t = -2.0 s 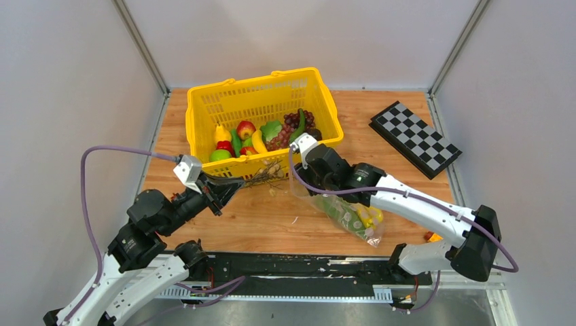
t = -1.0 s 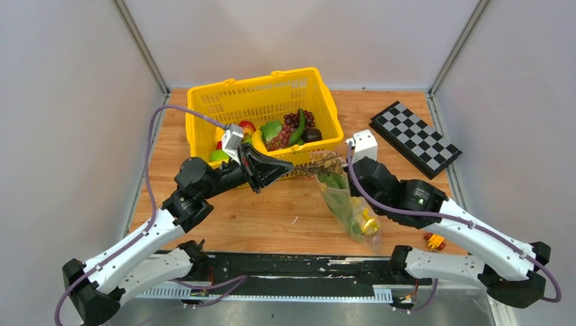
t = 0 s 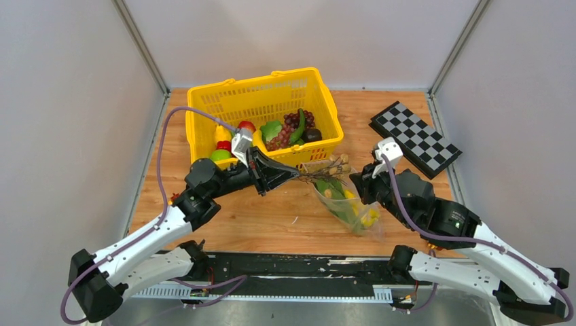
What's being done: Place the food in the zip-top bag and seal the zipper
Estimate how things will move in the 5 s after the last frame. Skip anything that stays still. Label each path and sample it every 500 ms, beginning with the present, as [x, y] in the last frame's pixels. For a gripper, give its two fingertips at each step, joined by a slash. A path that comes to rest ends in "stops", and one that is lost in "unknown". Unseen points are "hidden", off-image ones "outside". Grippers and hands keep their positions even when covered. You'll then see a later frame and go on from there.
clear zip-top bag: [346, 199] [344, 199] [343, 198] [342, 200] [339, 203] [339, 203] [339, 204] [337, 203] [337, 201] [338, 200] [331, 196]
brown twig with tan fruits: [326, 172] [323, 179] [324, 187] [324, 186] [322, 183] [323, 190] [325, 194] stops
robot's left gripper: [299, 171]/[299, 171] [295, 176]/[295, 176] [295, 186]/[295, 186] [298, 180]/[298, 180] [302, 172]/[302, 172] [301, 182]/[301, 182] [307, 191]/[307, 191] [314, 207]/[314, 207] [316, 195]/[316, 195] [328, 207]/[328, 207] [325, 217]/[325, 217]
robot's right gripper: [351, 175]/[353, 174] [349, 174]/[351, 173] [350, 172]/[352, 172] [344, 176]/[345, 175] [338, 180]/[339, 179] [339, 180]/[341, 179] [333, 180]/[335, 179] [335, 178]/[336, 177] [334, 174]/[336, 174] [333, 171]/[334, 170] [331, 169]/[333, 169]

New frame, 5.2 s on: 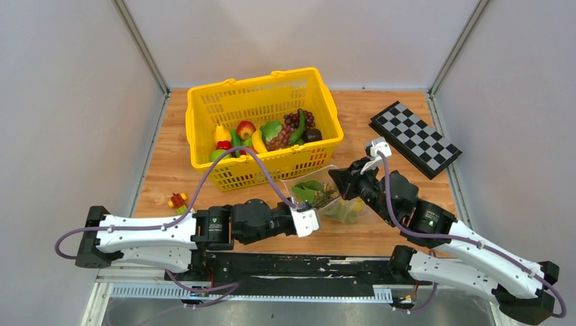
clear zip-top bag: [328, 195] [326, 195] [330, 187] [346, 174] [346, 187] [345, 199] stops
brown twig with tan fruits: [325, 195] [328, 192] [330, 183] [347, 172] [345, 185] [343, 197] [343, 196] [343, 196] [341, 194] [339, 191] [336, 191]
long green pepper: [299, 127] [299, 127] [299, 127] [299, 127] hidden hidden hidden [316, 117] [310, 143] [301, 181] [307, 186]
robot's left gripper: [318, 206]/[318, 206] [313, 183]/[323, 202] [287, 158]/[304, 180] [251, 114]/[276, 125] [287, 117]/[305, 126] [303, 131]/[319, 139] [309, 137]/[324, 146] [310, 140]/[315, 144] [298, 131]/[304, 135] [290, 191]/[292, 198] [292, 209]/[294, 215]
robot's right gripper: [330, 171]/[332, 170] [327, 175]/[328, 174] [345, 164]/[347, 164] [360, 149]/[362, 148] [352, 176]/[354, 176] [353, 178]/[355, 177] [353, 178]/[355, 177] [353, 176]/[355, 176] [347, 179]/[349, 178] [338, 175]/[339, 175] [327, 181]/[328, 180]

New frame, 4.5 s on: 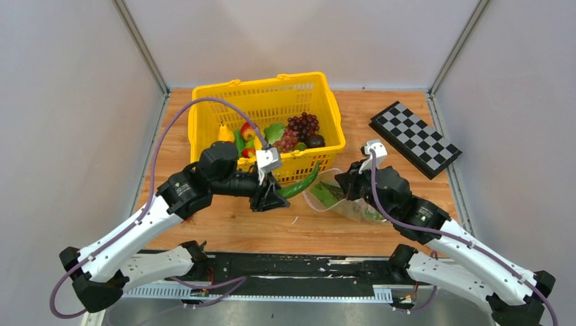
clear zip-top bag: [343, 196] [341, 197] [339, 198] [338, 199] [336, 200] [332, 209] stops
brown twig with tan fruits: [338, 191] [336, 191] [333, 191] [330, 192] [327, 192] [326, 205] [326, 213] stops
long green pepper: [301, 184] [308, 186] [315, 189] [322, 192] [329, 194] [330, 207] [331, 215] stops
robot's left gripper: [287, 196]/[289, 203] [294, 208]/[295, 215] [311, 199]/[313, 207] [318, 188]/[324, 204] [288, 144]/[304, 168] [290, 127]/[310, 141] [302, 140]/[319, 152] [308, 145]/[311, 147] [306, 139]/[307, 140] [299, 126]/[318, 135] [302, 123]/[317, 128]
robot's right gripper: [336, 176]/[338, 175] [326, 181]/[328, 180] [324, 188]/[325, 187] [331, 184]/[332, 182] [340, 180]/[341, 179] [332, 202]/[333, 200] [337, 200]/[338, 199] [340, 197]/[341, 196] stops

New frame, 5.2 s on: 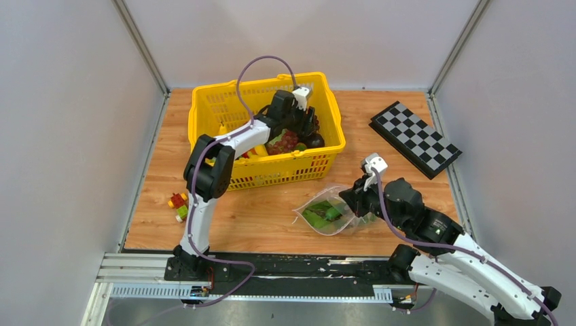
clear zip-top bag: [334, 212] [334, 210] [337, 207] [338, 205] [340, 200] stops
brown twig with tan fruits: [326, 212] [326, 212] [328, 207] [329, 206] [333, 199] [335, 193] [335, 191] [334, 192] [337, 194] [337, 194] hidden
long green pepper: [330, 213] [330, 212] [334, 208] [335, 206] [338, 200] [340, 192] [339, 189] [337, 190] hidden [340, 190] hidden
dark purple grape bunch: [304, 125] [305, 125] [305, 122] [302, 120] [290, 125] [289, 136] [299, 145] [310, 152] [330, 177] [322, 177] [328, 184]
robot's left gripper: [304, 124]/[316, 129] [312, 129]/[312, 129] [308, 118]/[308, 118] [299, 110]/[299, 110] [288, 108]/[288, 108] [283, 119]/[283, 119] [291, 121]/[291, 121] [306, 130]/[306, 130] [325, 153]/[325, 153] [330, 159]/[330, 159] [339, 170]/[339, 170]
robot's right gripper: [340, 193]/[341, 192] [340, 191]/[342, 190] [344, 189]/[346, 188] [347, 187]/[348, 186] [342, 182]/[344, 182] [347, 174]/[348, 173] stops

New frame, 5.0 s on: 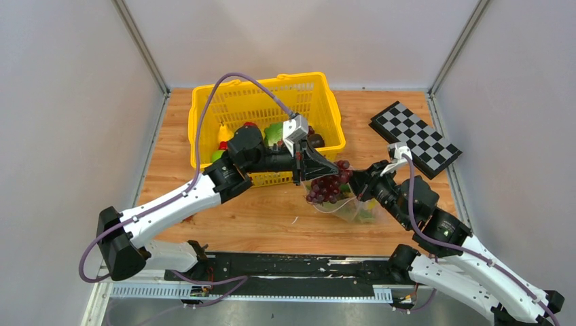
clear zip-top bag: [342, 196] [344, 197] [345, 198] [344, 195] [343, 195] [343, 195] [337, 189] [333, 199] [326, 213] [324, 201] [344, 197]
brown twig with tan fruits: hidden hidden hidden hidden hidden hidden hidden [323, 201] [320, 212] [315, 194] [337, 190]
dark purple grape bunch: [328, 184] [331, 188] [333, 195] [332, 191] [331, 193] [331, 194] [334, 182] [335, 196] [328, 206] [329, 208] [354, 208]
robot's left gripper: [339, 170]/[339, 170] [339, 174]/[339, 174] [331, 180]/[334, 196] [306, 169]/[316, 190] [296, 187]/[308, 193] [305, 194]/[313, 196] [310, 175]/[310, 175] [326, 167]/[326, 167] [307, 202]/[307, 202] [306, 175]/[306, 175] [312, 164]/[324, 174]
robot's right gripper: [344, 171]/[346, 171] [346, 171]/[348, 171] [345, 171]/[347, 171] [345, 171]/[347, 171] [344, 171]/[345, 171] [343, 171]/[344, 171] [348, 169]/[350, 168] [361, 171]/[363, 171] [349, 182]/[351, 181] [344, 182]/[345, 181] [368, 170]/[370, 169]

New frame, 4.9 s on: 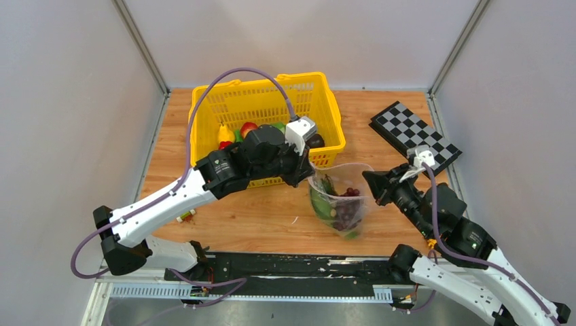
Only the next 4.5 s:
clear zip-top bag: [340, 198] [355, 195] [349, 194] stops
brown twig with tan fruits: [331, 191] [356, 187] [349, 186] [345, 185] stops
dark purple grape bunch: [348, 208] [372, 209] [369, 210] [366, 211] stops
green apple: hidden hidden hidden [221, 159] [220, 158] [216, 158] [215, 157] [229, 138] [277, 149] [313, 179]
robot's left gripper: [314, 172]/[314, 172] [284, 160]/[305, 176] [233, 122]/[259, 128] [220, 144]/[243, 149] [216, 151]/[238, 159] [207, 153]/[229, 163] [211, 154]/[225, 160] [216, 138]/[232, 144] [264, 122]/[275, 133] [319, 175]/[324, 191]
robot's right gripper: [364, 171]/[366, 171] [361, 174]/[363, 174] [345, 175]/[346, 174] [344, 175]/[345, 175] [342, 176]/[344, 175] stops

